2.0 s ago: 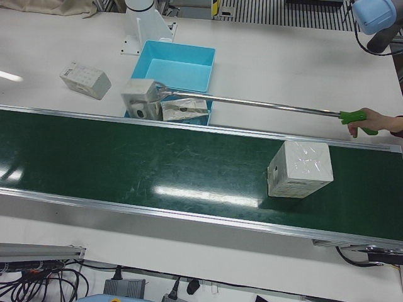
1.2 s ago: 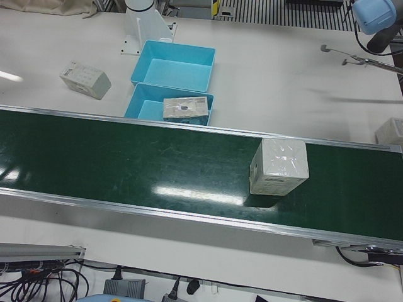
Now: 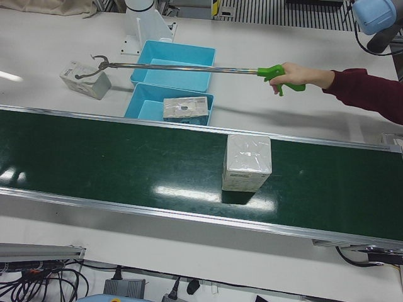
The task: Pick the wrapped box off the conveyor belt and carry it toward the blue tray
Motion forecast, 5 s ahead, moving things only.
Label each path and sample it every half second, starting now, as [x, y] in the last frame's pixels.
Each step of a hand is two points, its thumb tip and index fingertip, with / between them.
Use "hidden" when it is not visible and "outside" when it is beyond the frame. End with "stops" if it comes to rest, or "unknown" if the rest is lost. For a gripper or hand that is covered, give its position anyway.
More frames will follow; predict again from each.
plastic-wrapped white box: [246, 164] [233, 162] [219, 160] [206, 158] [192, 157] [179, 156] [166, 155] [154, 153] [142, 151] [129, 150] [117, 148]
plastic-wrapped white box: [86, 81] [189, 96] [292, 112] [376, 125] [376, 125] [377, 126] [377, 126] [379, 127] [383, 126] [398, 114] [397, 122]
plastic-wrapped white box: [186, 111] [186, 111] [186, 111] [192, 109] [225, 95] [259, 81] [294, 71] [336, 82] [376, 91] [399, 89] [397, 98]
metal reacher with green handle: [191, 69] [253, 67] [315, 64] [364, 62] [360, 63] [356, 64] [351, 65] [342, 64] [334, 64] stops

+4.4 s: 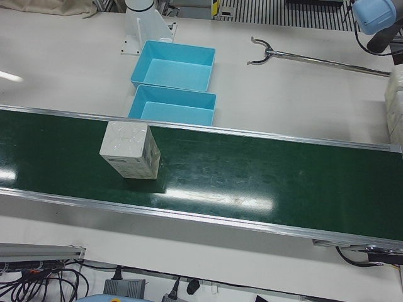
plastic-wrapped white box: [131, 150] [118, 149] [106, 147] [94, 146] [82, 145] [71, 143] [59, 142] [47, 141] [36, 139] [25, 137] [17, 137]
plastic-wrapped white box: [400, 136] [400, 140] [401, 143] stops
plastic-wrapped white box: [399, 113] [398, 120] [397, 128] [396, 132] stops
plastic-wrapped white box: [399, 88] [397, 97] [395, 105] [394, 111] stops

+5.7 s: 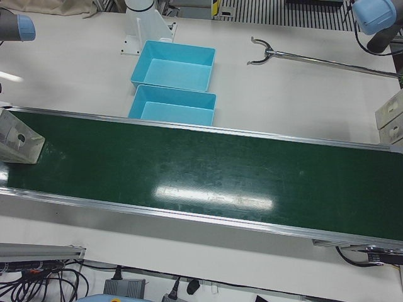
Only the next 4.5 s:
plastic-wrapped white box: [5, 135] [5, 113] [5, 90] [28, 53] [76, 31] [105, 29] [128, 33] [147, 48] [163, 73] [180, 97]
white box with black camera picture: hidden hidden hidden [401, 194] [399, 191] [394, 189] [389, 186] [380, 184] [368, 182] [356, 181]
white five-fingered robot hand: [9, 105]/[0, 154] outside outside [19, 19]/[10, 66] [60, 9]/[59, 49] [91, 8]/[91, 42] [117, 11]/[113, 40] [116, 11]/[107, 41] [96, 9]/[79, 46] [76, 7]/[52, 50]

